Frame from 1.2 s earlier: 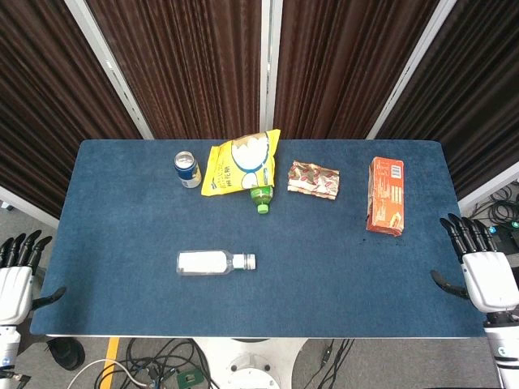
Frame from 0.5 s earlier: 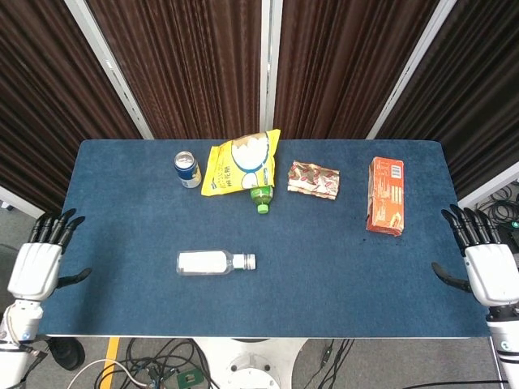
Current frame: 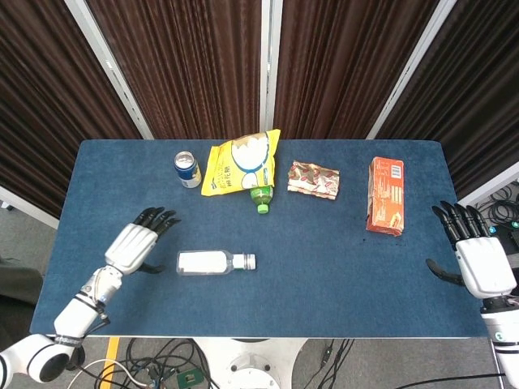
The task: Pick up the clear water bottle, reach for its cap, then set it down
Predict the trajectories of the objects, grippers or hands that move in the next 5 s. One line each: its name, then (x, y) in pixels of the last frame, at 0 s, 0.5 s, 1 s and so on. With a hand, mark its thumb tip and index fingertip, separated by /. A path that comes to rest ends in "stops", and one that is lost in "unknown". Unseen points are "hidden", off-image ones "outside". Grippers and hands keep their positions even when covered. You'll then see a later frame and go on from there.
clear water bottle: (212, 263) (212, 263) (214, 262) (220, 260) (241, 255) (256, 252) stops
white bottle cap: (251, 262) (251, 262) (253, 261) (259, 259) (282, 256) (298, 251) (298, 246) stops
left hand: (164, 268)/(181, 220) (189, 280)/(203, 234) (197, 278)/(207, 241) (206, 274)/(212, 246) (228, 269)/(232, 241) (244, 266)/(247, 237) stops
right hand: (427, 260)/(432, 207) (425, 261)/(431, 208) (425, 262)/(431, 209) (415, 262)/(416, 210) (364, 260)/(350, 220) (324, 265)/(307, 237) (322, 264)/(304, 236) (319, 263)/(301, 236) stops

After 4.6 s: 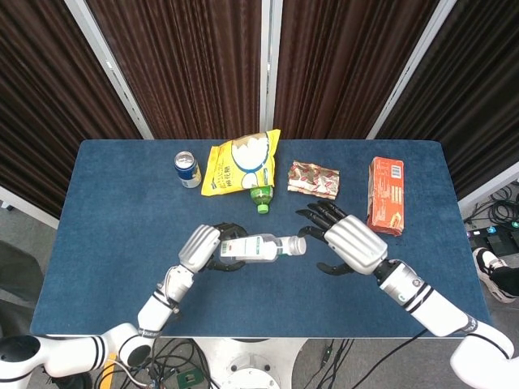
clear water bottle: (257, 248) (257, 248) (257, 248) (258, 248) (257, 248) (257, 248) (258, 246) (259, 246) (258, 246) (256, 245) (225, 243)
white bottle cap: (299, 246) (299, 246) (299, 246) (300, 246) (299, 246) (299, 246) (301, 242) (301, 241) (300, 240) (304, 237) (324, 240)
left hand: (246, 263)/(247, 235) (245, 263)/(247, 235) (245, 263)/(247, 235) (246, 263)/(247, 235) (245, 262)/(247, 235) (245, 262)/(247, 235) (247, 260)/(248, 233) (247, 261)/(248, 233) (247, 261)/(248, 233) (244, 260)/(245, 232) (213, 257)/(215, 229)
right hand: (317, 264)/(298, 236) (317, 265)/(298, 236) (318, 265)/(298, 236) (319, 263)/(302, 234) (319, 265)/(301, 235) (318, 266)/(299, 237) (317, 259)/(299, 229) (310, 253)/(295, 228) (305, 250)/(293, 228) (307, 247)/(296, 225) (326, 250)/(316, 230)

